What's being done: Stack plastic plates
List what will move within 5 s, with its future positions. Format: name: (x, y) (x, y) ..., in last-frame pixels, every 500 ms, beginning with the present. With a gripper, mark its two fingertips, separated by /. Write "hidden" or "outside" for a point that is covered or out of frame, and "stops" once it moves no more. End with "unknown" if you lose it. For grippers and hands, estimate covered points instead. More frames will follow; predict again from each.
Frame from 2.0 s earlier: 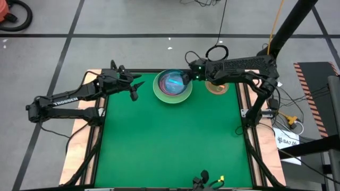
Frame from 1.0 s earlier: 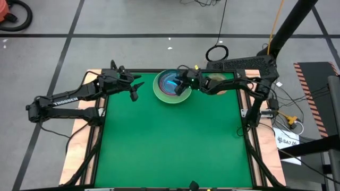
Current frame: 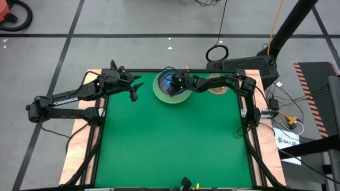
small translucent orange plate: (217, 84) (217, 84) (217, 84) (217, 84) (217, 84) (218, 84) (217, 83) (201, 81) (184, 79) (178, 80) (174, 82)
robot's right gripper: (170, 83)/(170, 83) (168, 85)/(168, 85) (171, 83)/(171, 83) (197, 84)/(198, 83) (205, 91)/(209, 89) (206, 89)/(209, 87) (206, 88)/(207, 88) (201, 83)/(201, 83) (185, 89)/(185, 89) (172, 91)/(172, 91) (173, 92)/(173, 92)

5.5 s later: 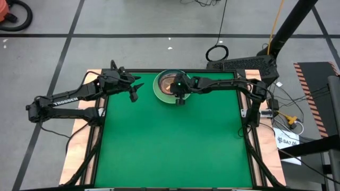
robot's left gripper: (141, 78)/(144, 83) (141, 78)/(144, 83) (141, 79)/(144, 85) (142, 83)/(145, 88) (140, 92)/(142, 98) (135, 97)/(136, 103) (134, 98)/(135, 103) (130, 98)/(131, 103) (123, 93)/(124, 100) (129, 96)/(130, 102) (133, 100)/(133, 105)
robot's right gripper: (173, 92)/(173, 88) (173, 91)/(174, 85) (180, 95)/(182, 89) (192, 97)/(194, 92) (206, 100)/(208, 95) (211, 103)/(213, 97) stops

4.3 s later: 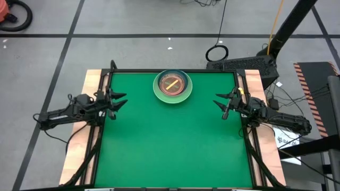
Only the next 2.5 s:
robot's left gripper: (127, 95)/(128, 101) (132, 99)/(133, 105) stops

